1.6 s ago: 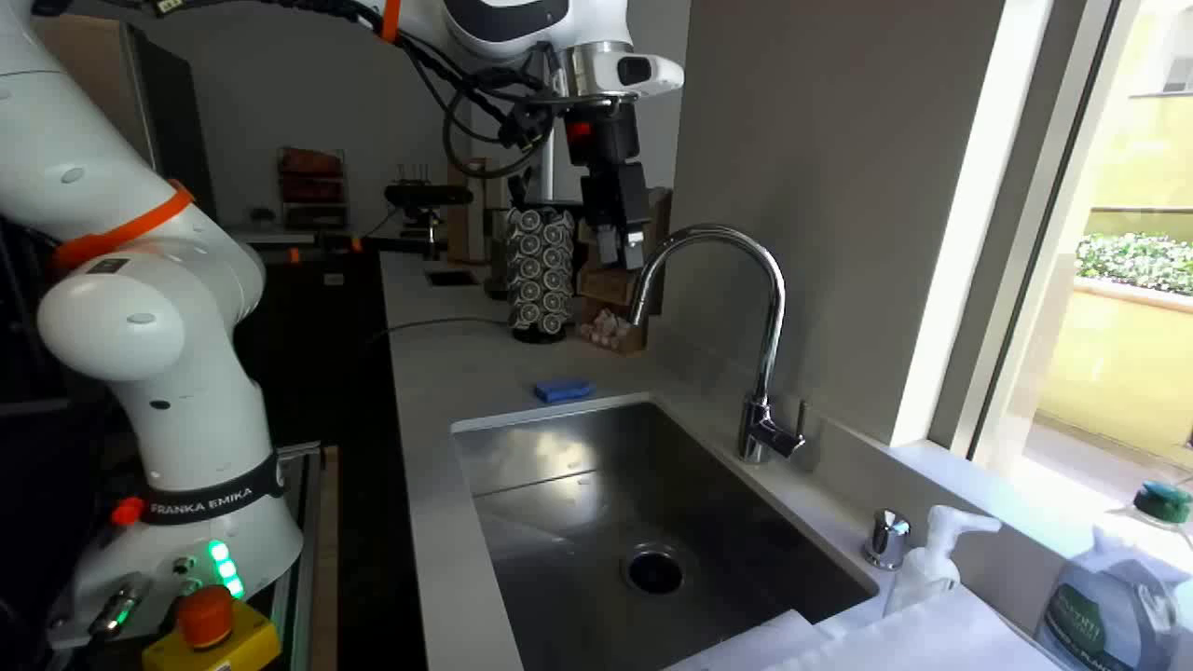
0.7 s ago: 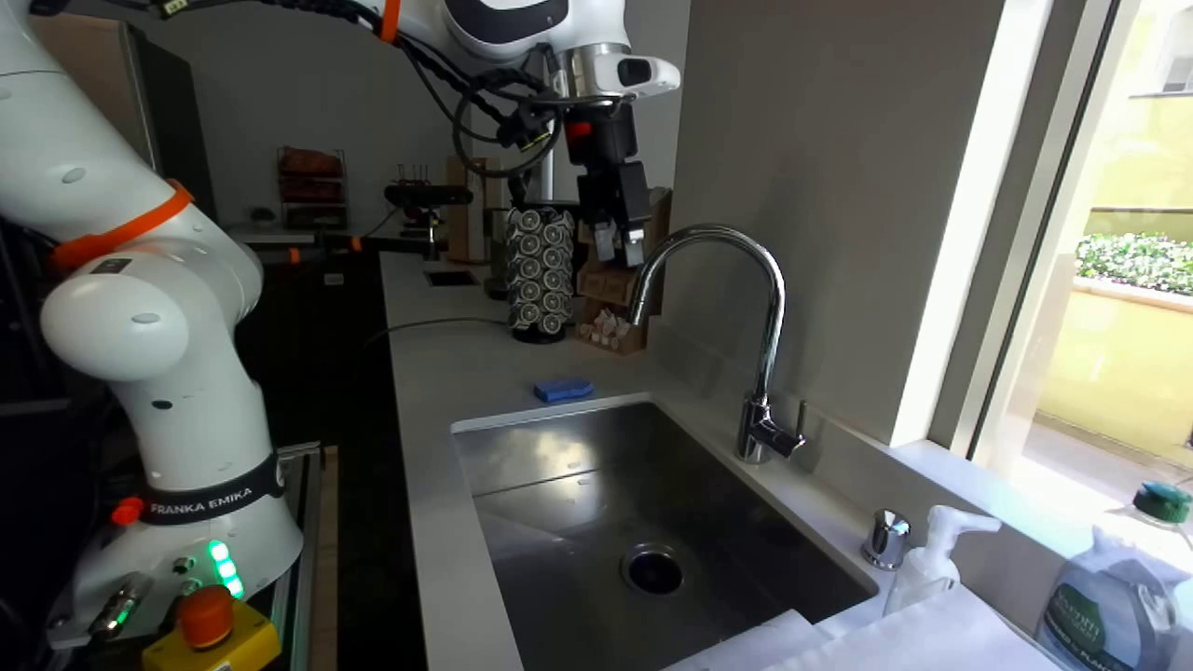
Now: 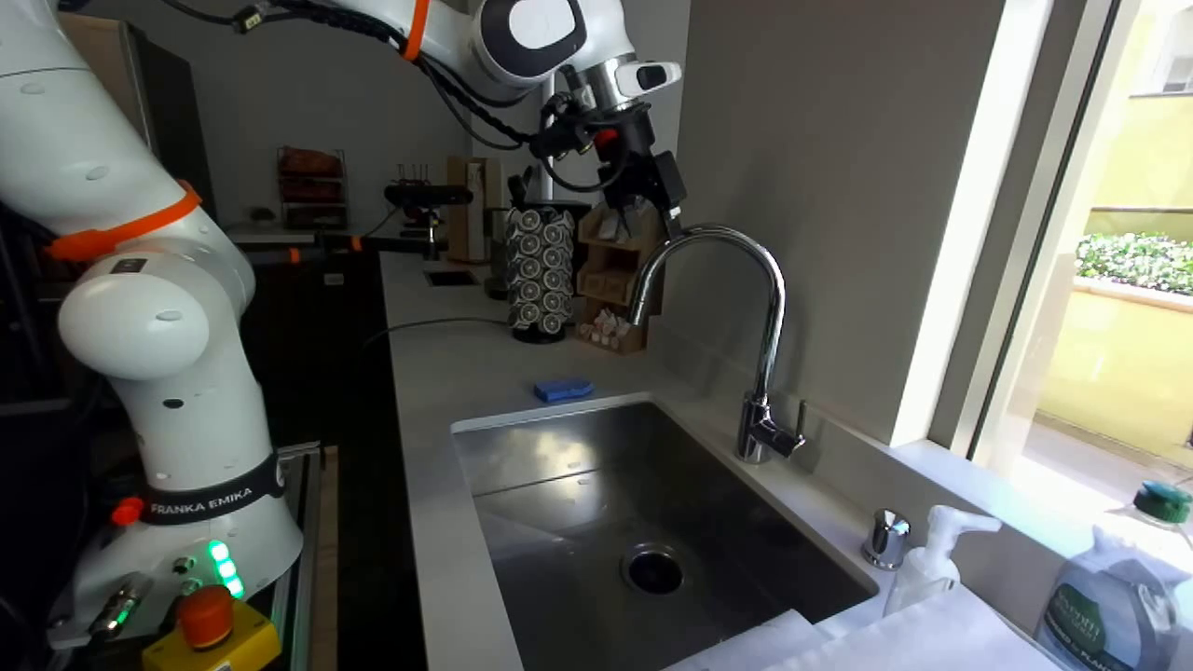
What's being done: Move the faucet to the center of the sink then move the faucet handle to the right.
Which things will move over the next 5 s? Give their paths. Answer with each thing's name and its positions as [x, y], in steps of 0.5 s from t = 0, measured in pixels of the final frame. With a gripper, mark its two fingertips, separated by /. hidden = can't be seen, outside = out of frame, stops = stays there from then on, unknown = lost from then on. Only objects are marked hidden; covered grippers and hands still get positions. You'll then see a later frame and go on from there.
gripper: [676, 236]/[639, 236] [680, 235]/[644, 233] [672, 242]/[640, 241] [670, 252]/[650, 251] [661, 253]/[651, 252] [655, 249]/[651, 249] [658, 248]/[648, 247] [665, 247]/[641, 247] [674, 255]/[648, 257] stops

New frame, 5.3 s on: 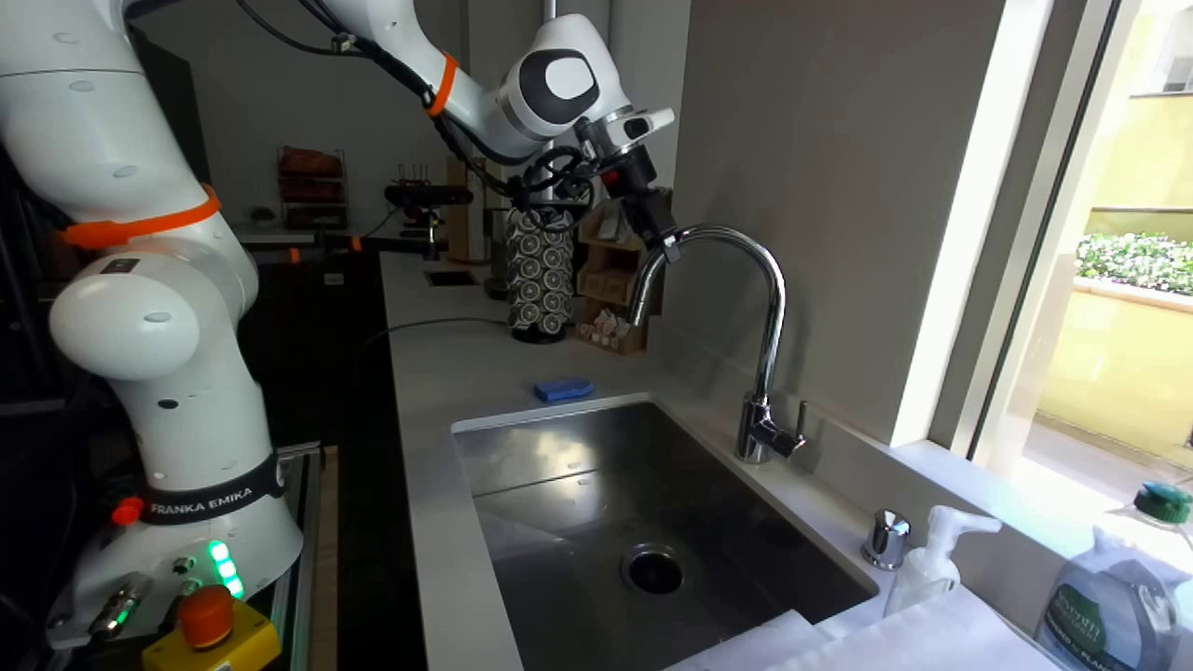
gripper: [677, 260]/[659, 256] [680, 266]/[667, 256] [669, 272]/[664, 266] [668, 279]/[666, 275] [674, 289]/[671, 286] [682, 295]/[680, 293] [694, 305]/[694, 305] [701, 308]/[701, 308] [705, 306]/[701, 303] [680, 297]/[668, 287] [635, 276]/[617, 267]

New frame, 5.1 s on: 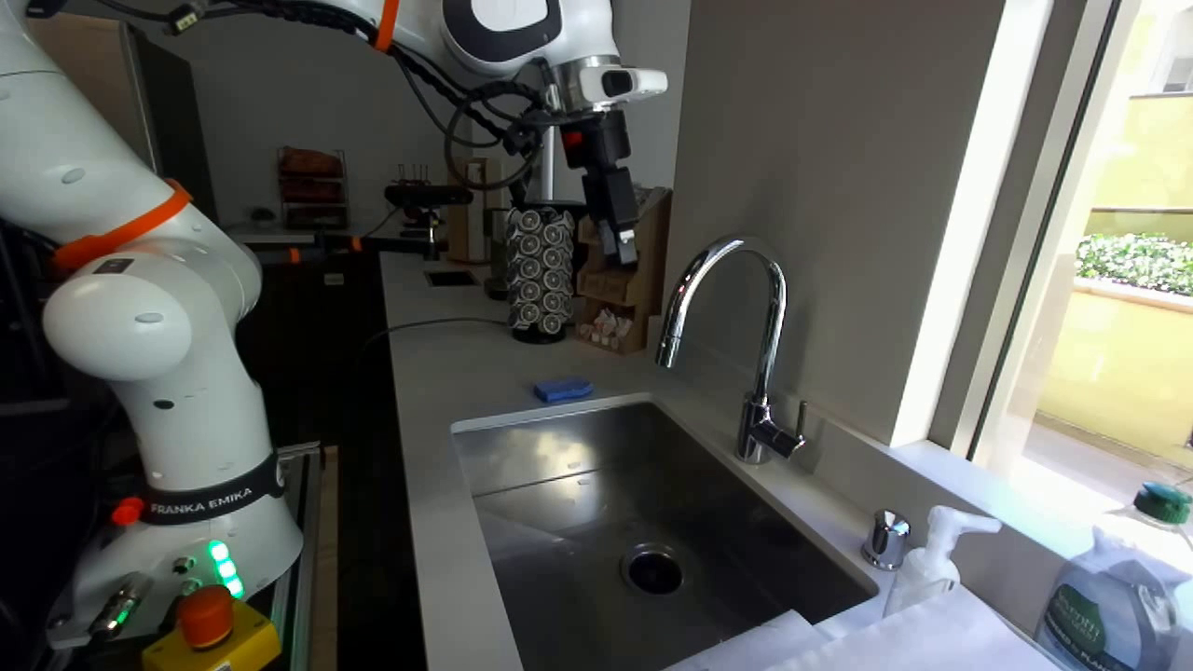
gripper: [630, 262]/[612, 255] [612, 210]/[608, 205] [614, 211]/[608, 207] [632, 230]/[617, 221] [691, 275]/[638, 255] [738, 332]/[668, 303] [747, 339]/[676, 310] [779, 401]/[703, 361] [834, 440]/[758, 397] [866, 428]/[792, 388] [872, 431]/[798, 391]

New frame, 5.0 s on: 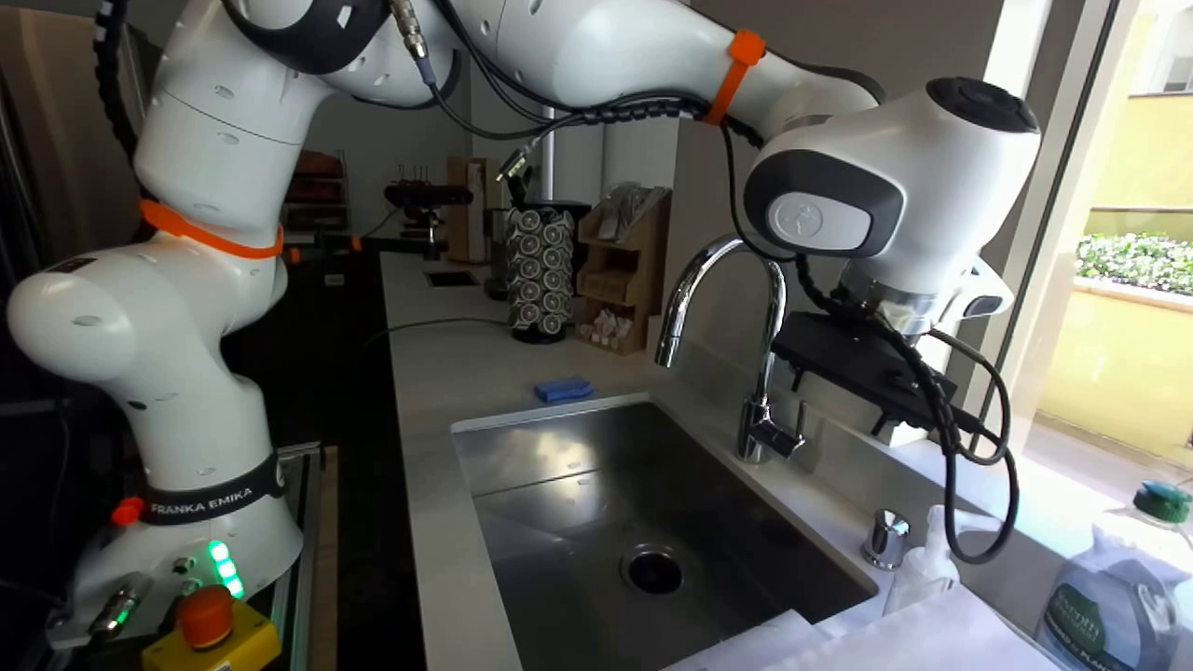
clear soap bottle with white pump: [926, 576] [926, 576] [926, 575] [925, 570] [901, 563] [896, 563] [901, 567] stops
gripper: [872, 431]/[798, 391] [871, 427]/[800, 388] [866, 431]/[801, 394] [863, 433]/[802, 397] [853, 431]/[795, 395] [853, 433]/[796, 396] [863, 435]/[804, 398] [855, 451]/[794, 412] [855, 456]/[790, 419] [861, 429]/[795, 397] [842, 408]/[781, 380]

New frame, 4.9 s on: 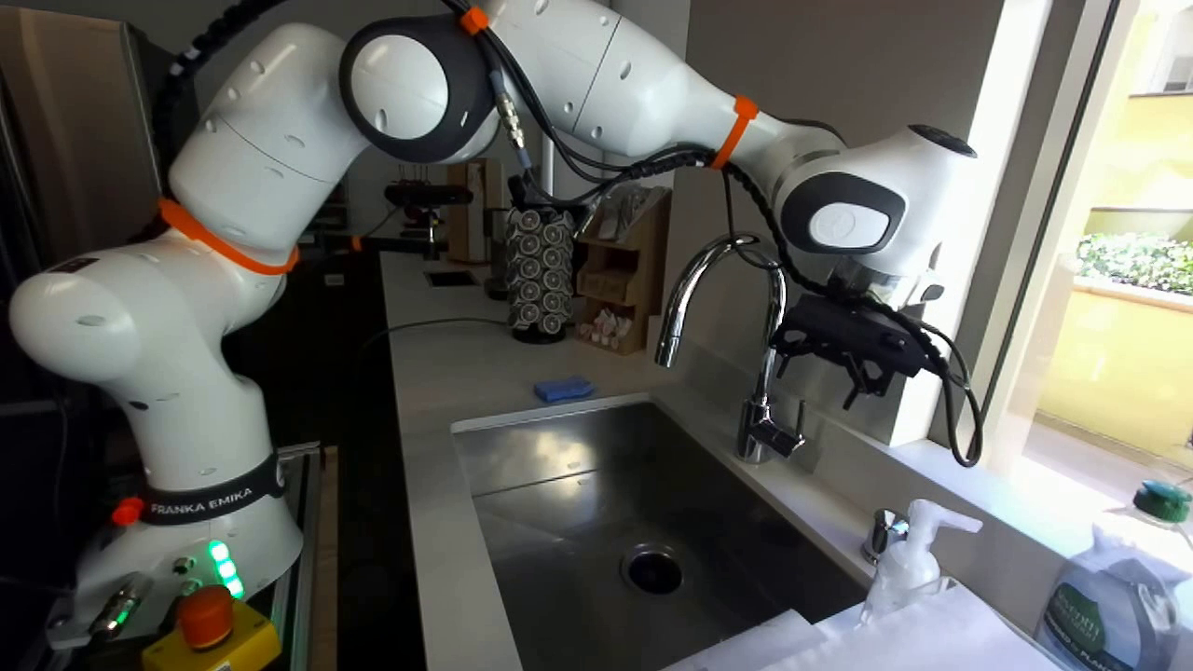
gripper: [843, 407]/[782, 379] [844, 427]/[784, 398] [842, 432]/[800, 412] [821, 425]/[813, 421] [841, 426]/[803, 409] [858, 420]/[799, 391] [866, 398]/[804, 371] [847, 387]/[783, 358] [798, 383]/[734, 352] [737, 383]/[673, 351] [695, 361]/[631, 334]

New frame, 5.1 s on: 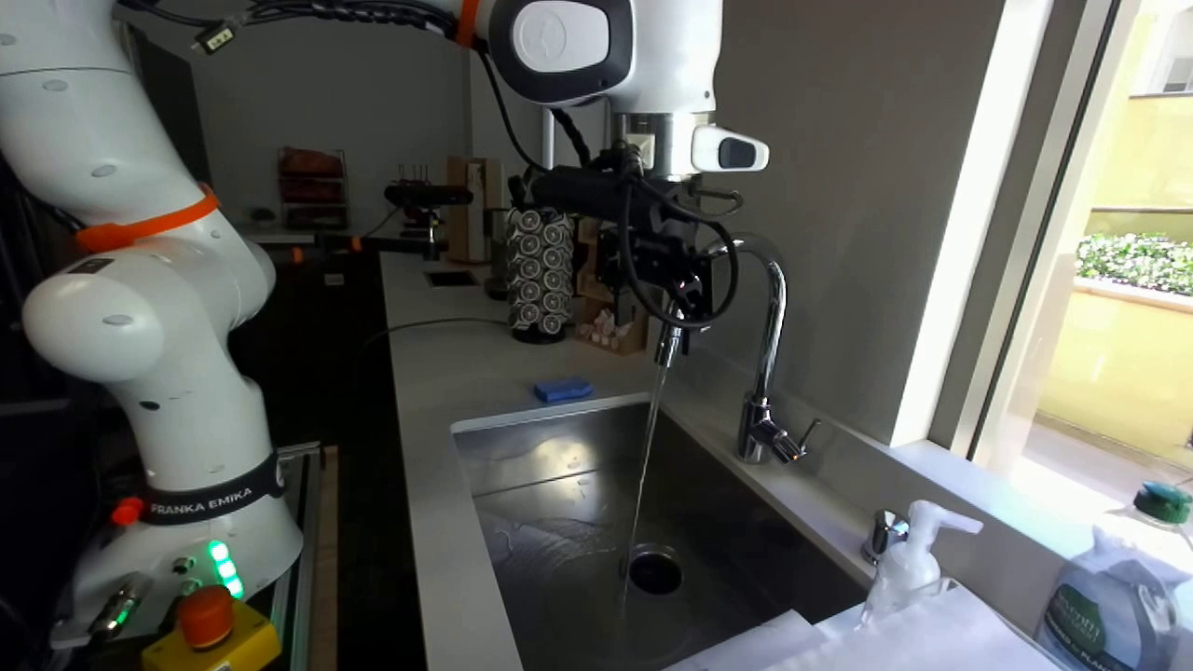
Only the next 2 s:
gripper: [688, 352]/[625, 327] [683, 318]/[620, 303] [685, 294]/[625, 286] [682, 289]/[625, 281] [691, 276]/[633, 271]

